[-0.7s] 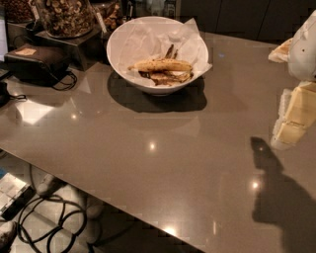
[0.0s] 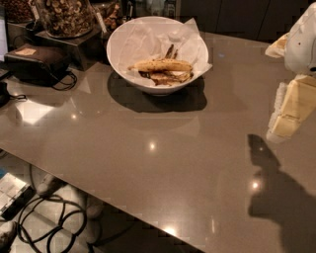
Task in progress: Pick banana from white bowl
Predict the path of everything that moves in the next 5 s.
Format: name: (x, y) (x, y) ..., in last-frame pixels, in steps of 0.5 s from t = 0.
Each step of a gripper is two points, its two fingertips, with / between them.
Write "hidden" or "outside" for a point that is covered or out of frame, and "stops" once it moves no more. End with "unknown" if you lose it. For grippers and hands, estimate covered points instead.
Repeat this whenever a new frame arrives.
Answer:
robot gripper: (274, 140)/(267, 53) (250, 116)/(240, 39) (231, 100)/(220, 28) (215, 88)/(204, 19) (199, 76)/(188, 10) (178, 62)/(169, 2) (171, 58)/(164, 4) (166, 57)/(162, 9) (163, 62)/(160, 17) (161, 67)/(159, 26) (161, 74)/(160, 35)

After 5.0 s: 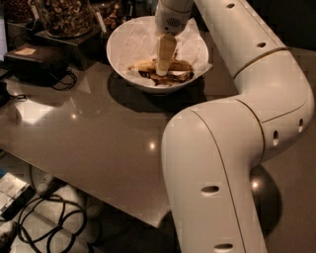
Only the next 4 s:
spotted yellow banana: (162, 65) (162, 65) (162, 65) (162, 66) (162, 66) (162, 55) (162, 44) (153, 53) (150, 59)
robot gripper: (161, 74)/(160, 35) (160, 74)/(160, 47) (159, 74)/(160, 53) (159, 72)/(160, 56) (159, 71)/(160, 60) (160, 61)/(161, 50) (162, 51)/(162, 40) (153, 62)/(154, 49) (150, 68)/(151, 55)

